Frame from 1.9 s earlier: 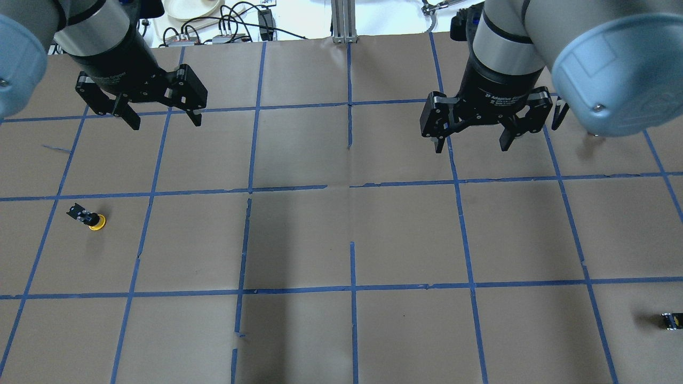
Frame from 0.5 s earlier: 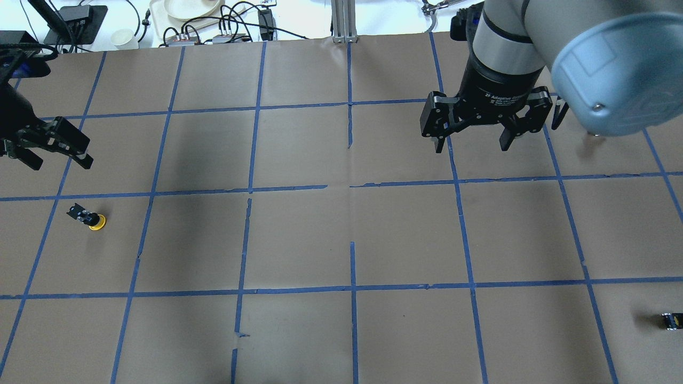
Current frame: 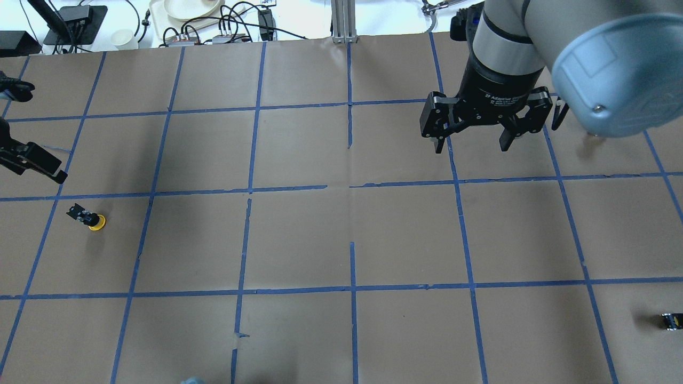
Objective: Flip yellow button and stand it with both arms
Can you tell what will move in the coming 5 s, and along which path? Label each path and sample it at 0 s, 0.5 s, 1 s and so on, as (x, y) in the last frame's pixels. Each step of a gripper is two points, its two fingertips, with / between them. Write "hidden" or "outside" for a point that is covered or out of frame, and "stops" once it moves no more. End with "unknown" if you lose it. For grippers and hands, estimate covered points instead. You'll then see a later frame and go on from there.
yellow push button: (87, 218) (87, 218) (87, 218) (87, 218) (86, 214) (103, 203) (189, 167) (286, 121) (331, 81) (336, 72) (333, 71)
robot's left gripper: (24, 169)/(62, 177) (41, 185)/(72, 201) (61, 196)/(87, 214) (72, 201)/(96, 216) (78, 206)/(89, 214) (84, 195)/(96, 201) (172, 159)/(184, 160) (278, 118)/(284, 110) (323, 86)/(323, 68) (329, 81)/(327, 59) (325, 79)/(324, 57)

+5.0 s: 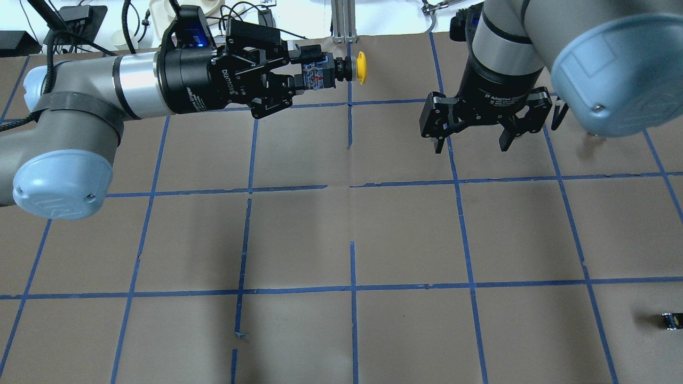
yellow push button: (333, 70) (333, 70) (333, 69) (334, 65) (334, 60) (335, 60) (339, 61) (341, 61) (347, 64) (359, 69) (361, 69)
robot's left gripper: (325, 79)/(323, 56) (324, 79)/(323, 56) (325, 79)/(323, 55) (325, 77)/(323, 52) (326, 70)/(323, 45) (327, 70)/(324, 44) (331, 72)/(328, 46) (332, 72)/(329, 46) (335, 73)/(333, 47) (351, 81)/(349, 55) (352, 80)/(350, 55)
robot's right gripper: (440, 150)/(501, 148) (440, 149)/(501, 148) (441, 149)/(501, 148) (461, 134)/(522, 138) (491, 76)/(535, 115) outside/(470, 71) (446, 10)/(441, 87) (411, 24)/(411, 101) (397, 30)/(400, 107) (400, 22)/(403, 94) (391, 35)/(397, 101)

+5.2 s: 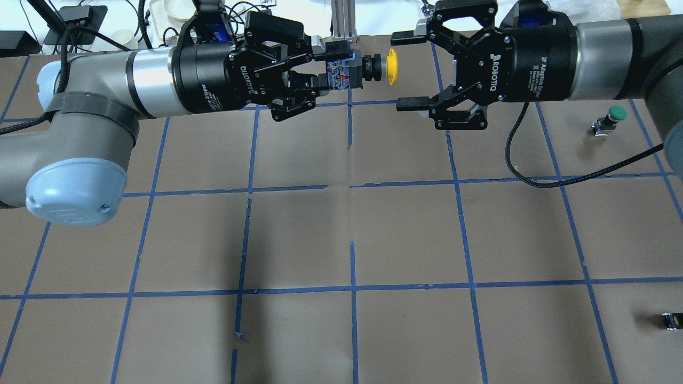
yellow push button: (362, 69) (362, 68) (362, 67) (362, 66) (364, 60) (425, 113) (492, 173) (580, 199) (637, 198) (650, 207) (653, 218)
robot's left gripper: (352, 80)/(350, 54) (351, 79)/(350, 53) (351, 79)/(350, 53) (351, 81)/(349, 51) (336, 91)/(331, 33) (297, 109)/(304, 62) (247, 122)/(275, 92) (188, 130)/(236, 122) (178, 119)/(230, 113) (180, 111)/(232, 105) (180, 108)/(232, 101)
robot's right gripper: (388, 40)/(394, 102) (379, 43)/(386, 95) (377, 51)/(382, 88) (377, 52)/(381, 84) (378, 49)/(382, 81) (401, 90)/(412, 114) (485, 168)/(507, 177) (598, 192)/(623, 189) (660, 200)/(682, 194) (672, 201)/outside (668, 221)/outside

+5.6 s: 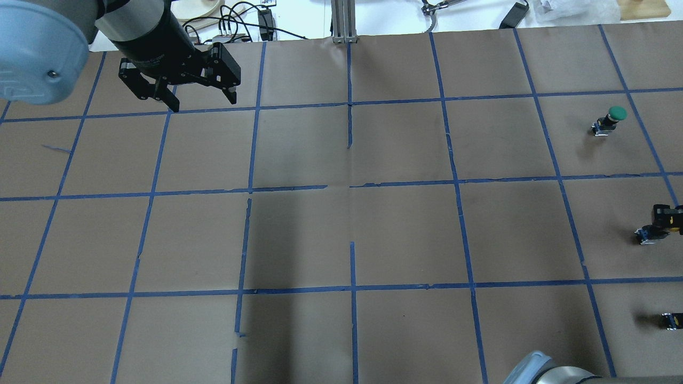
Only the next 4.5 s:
robot's left gripper: (180, 107)/(232, 100) (180, 108)/(232, 101) (178, 107)/(230, 100) (159, 108)/(212, 99) (156, 111)/(209, 101) (161, 115)/(214, 107) stops
robot's right gripper: (667, 229)/outside (659, 217)/outside outside outside outside (667, 120)/outside (566, 110)/(634, 115) (496, 113)/(559, 109) (486, 108)/(548, 102) (485, 110)/(547, 105)

